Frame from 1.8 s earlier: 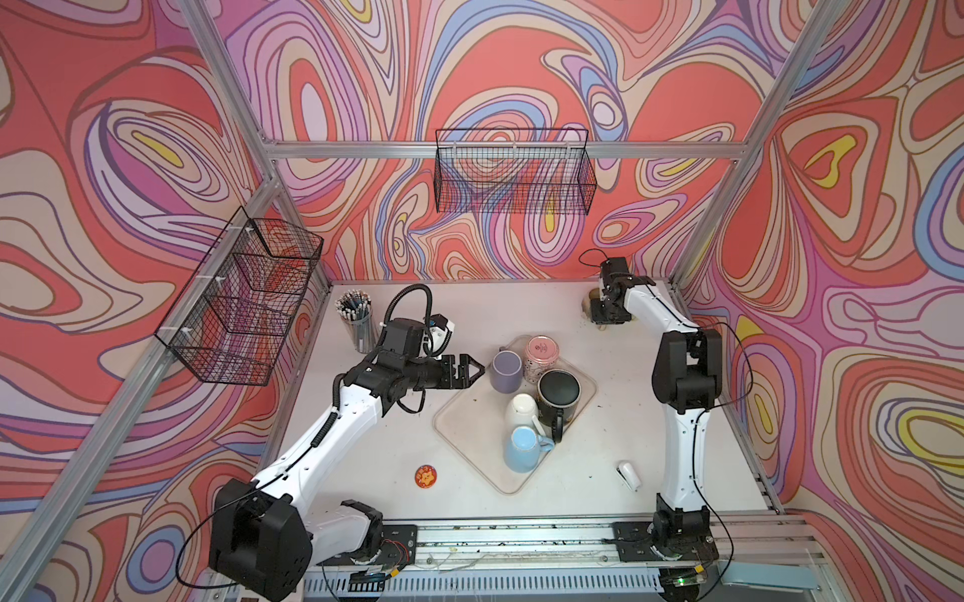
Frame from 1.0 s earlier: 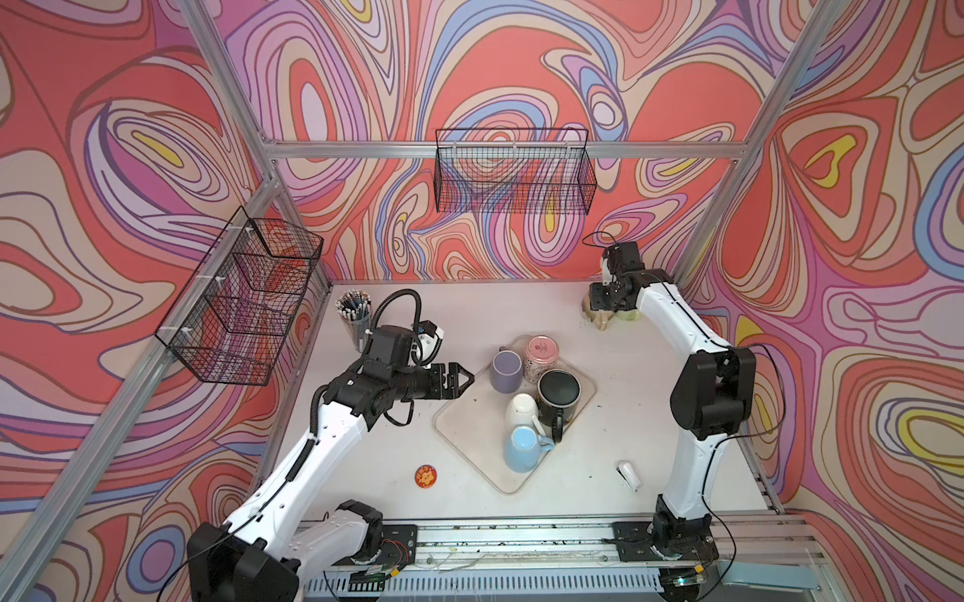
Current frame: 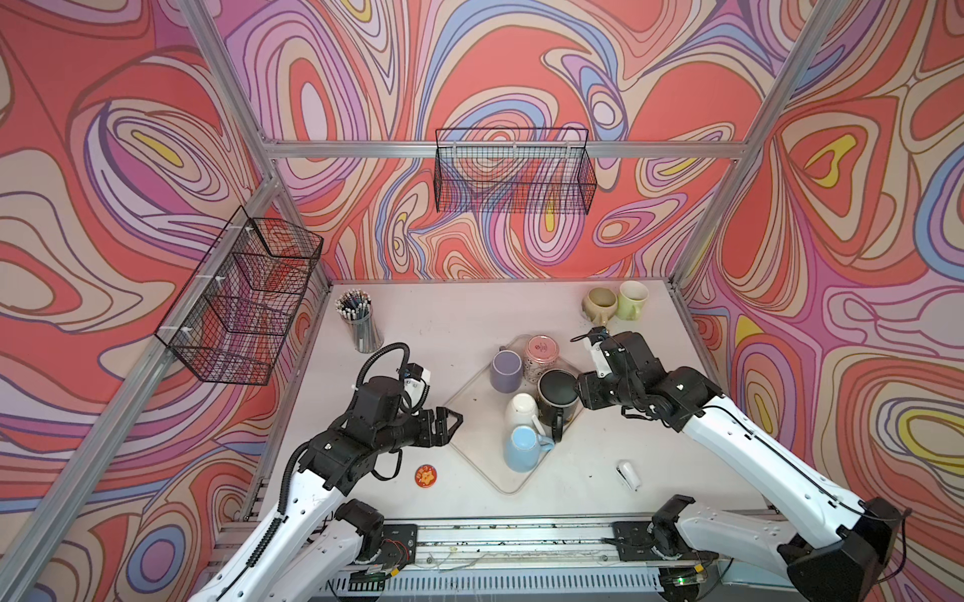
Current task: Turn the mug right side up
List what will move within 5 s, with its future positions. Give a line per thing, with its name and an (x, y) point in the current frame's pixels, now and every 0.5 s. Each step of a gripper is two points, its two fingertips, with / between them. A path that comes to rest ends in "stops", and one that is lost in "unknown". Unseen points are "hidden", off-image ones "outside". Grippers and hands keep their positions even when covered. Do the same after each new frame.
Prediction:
robot's left gripper: (434, 418)/(462, 419) (466, 409)/(497, 419) (519, 399)/(545, 410) (547, 409)/(565, 417) (557, 414)/(573, 421) (551, 416)/(570, 425) (549, 418)/(566, 426) (551, 418)/(559, 421) stops
robot's right gripper: (574, 387)/(593, 383) (598, 400)/(619, 405) (612, 395)/(628, 410) (614, 390)/(628, 406) (609, 392)/(623, 407) stops

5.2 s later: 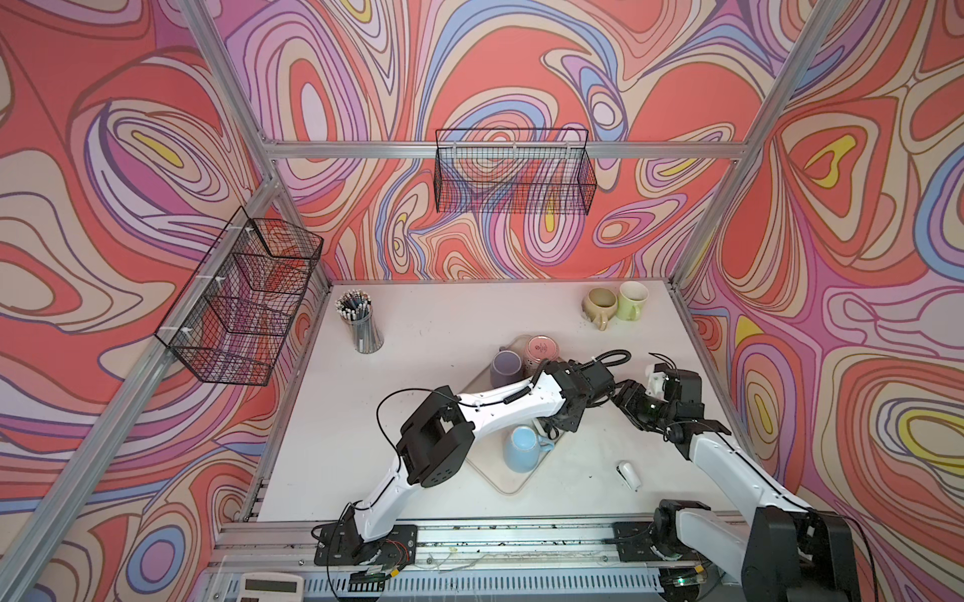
black skull-patterned mug: (557, 396) (557, 395) (558, 392) (558, 385) (538, 364) (515, 347) (507, 328) (508, 315) (511, 313) stops
robot's left gripper: (547, 412)/(560, 418) (550, 411)/(557, 415) (547, 415)/(554, 418) (551, 403)/(558, 406) (522, 388)/(529, 389) (504, 374)/(510, 373) (498, 354)/(502, 352) (504, 343)/(506, 342) stops
robot's right gripper: (604, 389)/(617, 403) (605, 389)/(618, 403) (604, 387)/(617, 402) (605, 386)/(617, 400) (601, 373)/(608, 385) (571, 372)/(573, 376) (540, 366)/(540, 368) (534, 356)/(528, 359) (522, 344)/(515, 346) stops

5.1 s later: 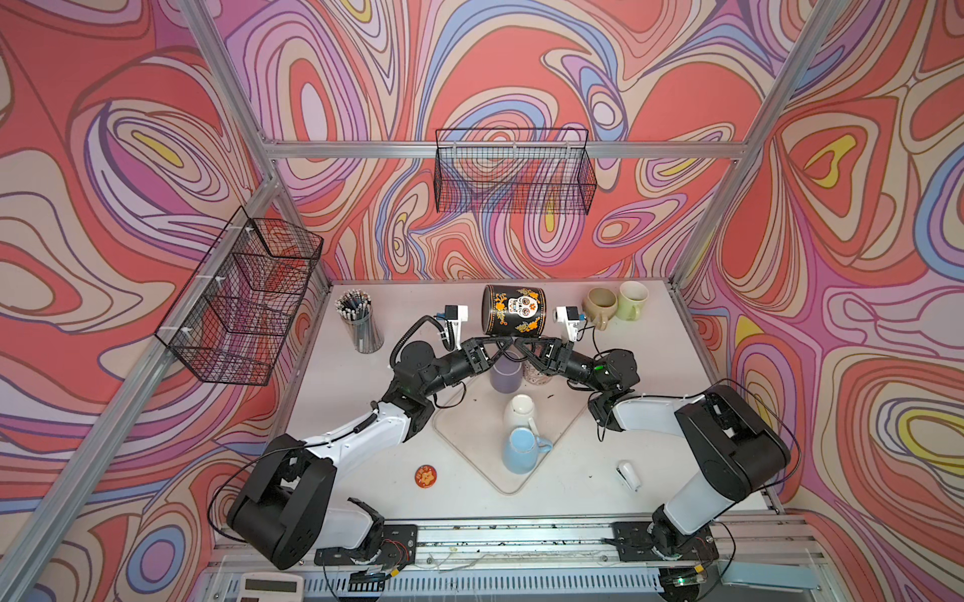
black skull-patterned mug: (515, 312) (515, 316) (529, 321) (535, 307) (541, 291) (541, 286) (552, 289) (558, 294) stops
robot's left gripper: (511, 342)/(513, 341) (501, 347)/(512, 343) (476, 357)/(499, 352) (431, 358)/(465, 352) (426, 365)/(466, 363) (421, 368)/(462, 368) stops
robot's right gripper: (517, 341)/(515, 342) (519, 344)/(518, 345) (532, 345)/(532, 346) (542, 329)/(544, 330) (547, 310)/(551, 310) (548, 300)/(552, 300) (567, 298)/(571, 298) (563, 304)/(567, 304) (568, 303)/(572, 303) (568, 308)/(572, 308) (567, 312)/(571, 311)

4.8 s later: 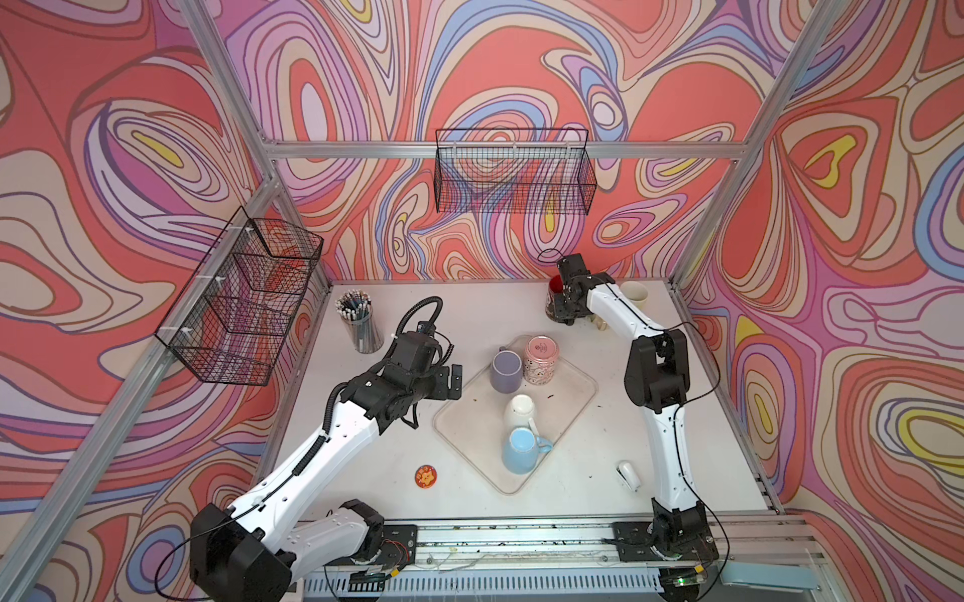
white mug: (521, 412) (521, 412) (521, 412) (521, 412) (521, 412) (521, 412) (524, 413) (530, 414) (542, 412) stops
robot's left gripper: (420, 372)/(460, 375) (420, 372)/(460, 375) (420, 375)/(460, 378) (411, 373)/(453, 376) (426, 419)/(458, 426) (458, 420)/(476, 425) (496, 407)/(500, 409) (518, 400)/(521, 401) (538, 390)/(541, 390) (530, 386)/(532, 387) (516, 398)/(518, 399)
robot's right gripper: (568, 311)/(571, 311) (567, 311)/(574, 311) (569, 300)/(588, 299) (575, 298)/(600, 299) (560, 365)/(583, 364) (561, 397)/(578, 396) (557, 400)/(568, 400) (555, 399)/(562, 399) (561, 403)/(572, 405) (563, 422)/(572, 423) (548, 426)/(562, 428)

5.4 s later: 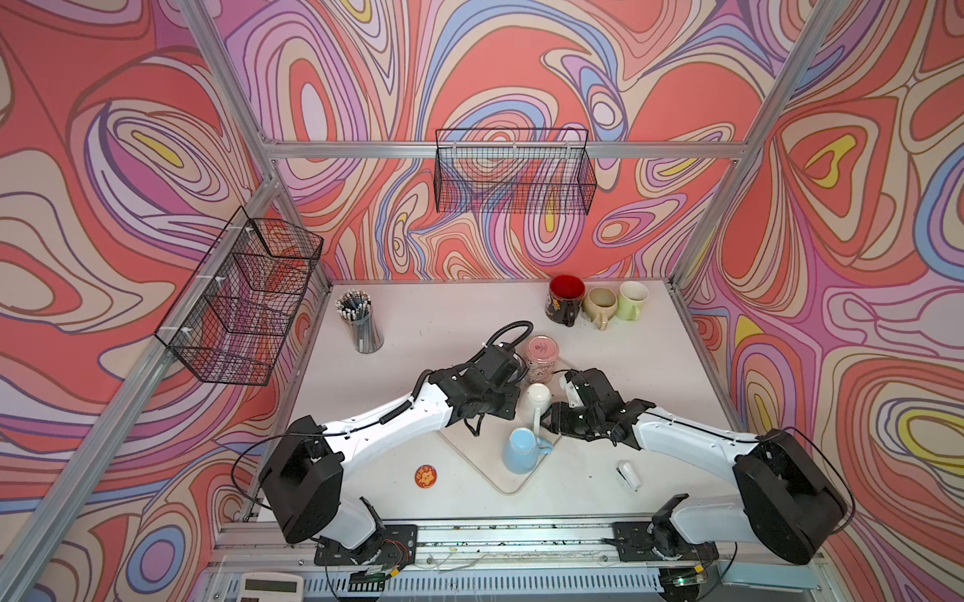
white mug: (535, 403) (529, 396) (527, 397) hidden hidden hidden hidden hidden hidden (535, 370) (533, 357)
robot's left gripper: (509, 400)/(512, 401) (501, 400)/(518, 406) (519, 396)/(537, 405) (518, 402)/(538, 413) (517, 401)/(536, 412) (516, 403)/(528, 410) (519, 405)/(524, 408) (519, 404)/(524, 407) (520, 398)/(525, 401) (521, 380)/(526, 382) (519, 373)/(524, 374)
robot's right gripper: (539, 422)/(554, 425) (533, 410)/(547, 413) (556, 406)/(575, 409) (573, 410)/(591, 416) (569, 410)/(587, 417) (568, 409)/(586, 416) (568, 409)/(586, 415) (568, 410)/(586, 416) (569, 410)/(586, 416) (568, 406)/(584, 411) (561, 392)/(571, 395)

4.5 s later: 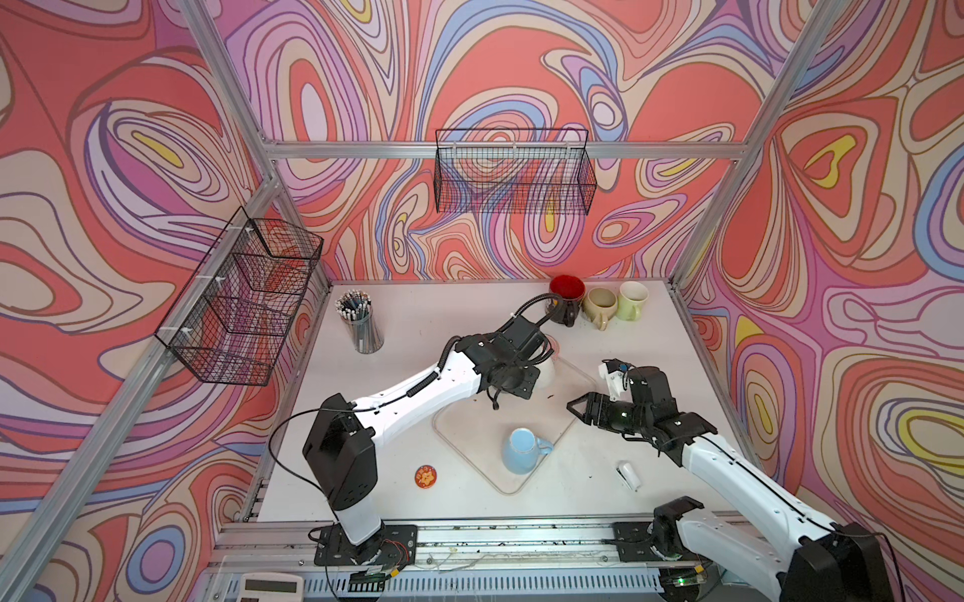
white mug: (535, 370) (533, 357) (536, 336) (538, 321) (540, 315) (543, 310) (547, 308) (545, 308) (543, 307) (545, 303) (547, 295)
robot's left gripper: (521, 380)/(526, 382) (519, 373)/(524, 374) (526, 356)/(530, 356) (534, 344)/(537, 344) (537, 340)/(541, 339) (541, 335)/(544, 334) (545, 333)/(548, 333) (545, 332)/(548, 331) (531, 337)/(546, 337) (499, 347)/(526, 351) (459, 364)/(494, 373)
robot's right gripper: (568, 406)/(584, 411) (561, 392)/(571, 395) (558, 373)/(559, 374) (555, 352)/(552, 354) (553, 336)/(549, 338) (552, 332)/(548, 334) (551, 330)/(548, 332) (550, 330)/(549, 331) (548, 333)/(547, 334) (550, 325)/(551, 326) (551, 311)/(553, 312)

